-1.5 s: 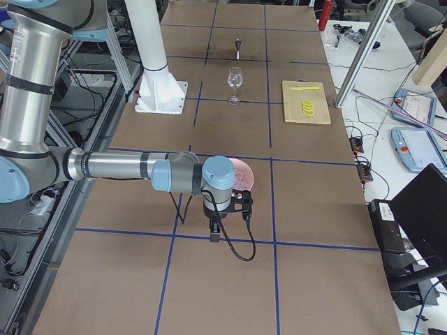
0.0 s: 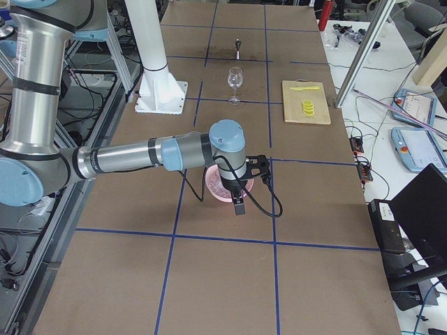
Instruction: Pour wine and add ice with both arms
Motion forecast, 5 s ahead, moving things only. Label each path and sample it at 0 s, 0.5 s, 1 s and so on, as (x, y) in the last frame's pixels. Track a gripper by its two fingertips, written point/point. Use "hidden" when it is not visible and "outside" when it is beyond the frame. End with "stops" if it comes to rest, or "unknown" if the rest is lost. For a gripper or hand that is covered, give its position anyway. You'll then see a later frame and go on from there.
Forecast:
robot's left gripper: outside outside outside/(261, 4) (263, 5)/(257, 10) (256, 17)/(252, 22) (248, 27)/(245, 33) (242, 36)/(240, 42) (240, 42)/(238, 49) (240, 47)/(238, 54) stops

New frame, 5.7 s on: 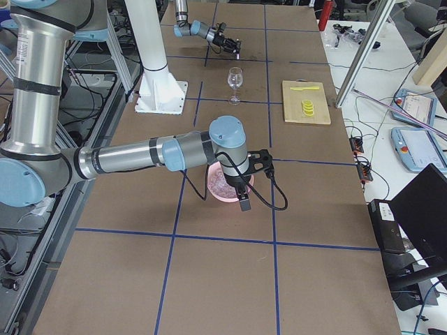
steel jigger: (238, 49) (238, 49) (238, 49) (238, 49) (238, 48) (237, 46) (234, 43) (230, 40) (231, 40) (235, 42) (238, 45)
robot's left gripper: (240, 51)/(239, 54) (239, 51)/(239, 53) (239, 51)/(238, 53) (239, 51)/(238, 53) (240, 50)/(239, 52) (240, 49)/(240, 50) (240, 44)/(239, 45) (235, 40)/(233, 41) (230, 44)/(227, 45) (236, 47)/(233, 47) (240, 52)/(236, 52)

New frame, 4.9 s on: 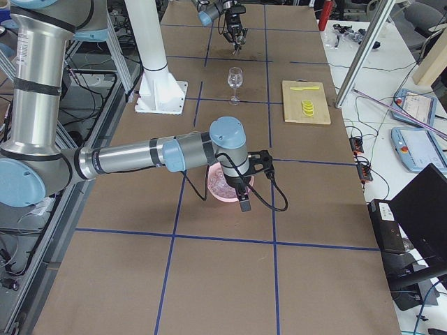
steel jigger: (238, 44) (236, 49) (234, 54) (233, 58) stops
robot's left gripper: (240, 51)/(236, 51) (236, 57)/(233, 58) (234, 63)/(230, 63) (232, 65)/(229, 66) (232, 66)/(228, 67) (232, 66)/(228, 67) (232, 66)/(229, 67) (231, 65)/(228, 66) (231, 63)/(228, 65) (228, 61)/(225, 62) (228, 59)/(225, 61)

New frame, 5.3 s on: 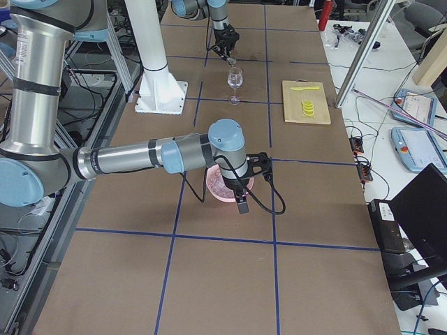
steel jigger: (229, 58) (229, 58) (229, 58) (229, 58) (229, 58) (230, 57) (230, 57) (232, 55) (236, 52) (240, 48) (246, 42)
robot's left gripper: (228, 59)/(225, 61) (228, 60)/(225, 61) (228, 59)/(225, 61) (228, 60)/(225, 61) (228, 60)/(225, 62) (228, 59)/(225, 61) (230, 58)/(226, 60) (231, 55)/(227, 57) (237, 52)/(234, 53) (240, 49)/(237, 51) (249, 45)/(246, 47)

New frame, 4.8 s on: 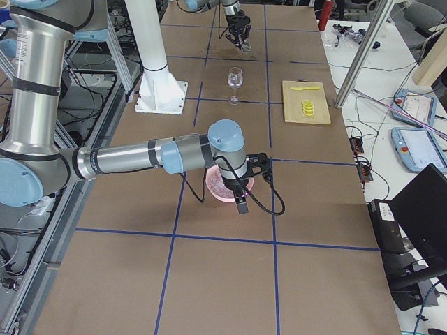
steel jigger: (243, 45) (250, 38) (256, 31) (255, 26) (255, 22) (258, 14) (263, 8) hidden hidden hidden hidden
robot's left gripper: (244, 48)/(241, 50) (254, 42)/(250, 44) (257, 35)/(254, 37) (256, 31)/(253, 33) (256, 26)/(253, 28) (259, 21)/(256, 23) (268, 3)/(267, 6) outside outside outside (266, 3)/(264, 6)

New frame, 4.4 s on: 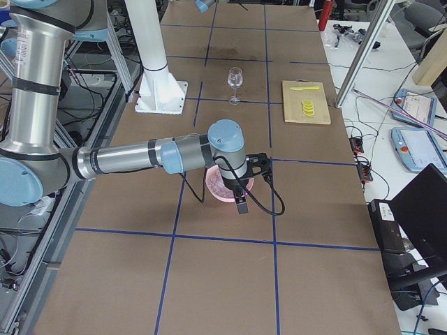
steel jigger: hidden hidden (258, 9) (252, 19) (244, 31) (240, 38) (238, 43) (236, 45) (235, 47) stops
robot's left gripper: outside outside/(266, 2) (262, 10)/(260, 12) (256, 20)/(254, 21) (247, 32)/(246, 33) (241, 42)/(240, 44) (240, 45)/(239, 47) (239, 47)/(238, 49) (236, 50)/(235, 52) stops

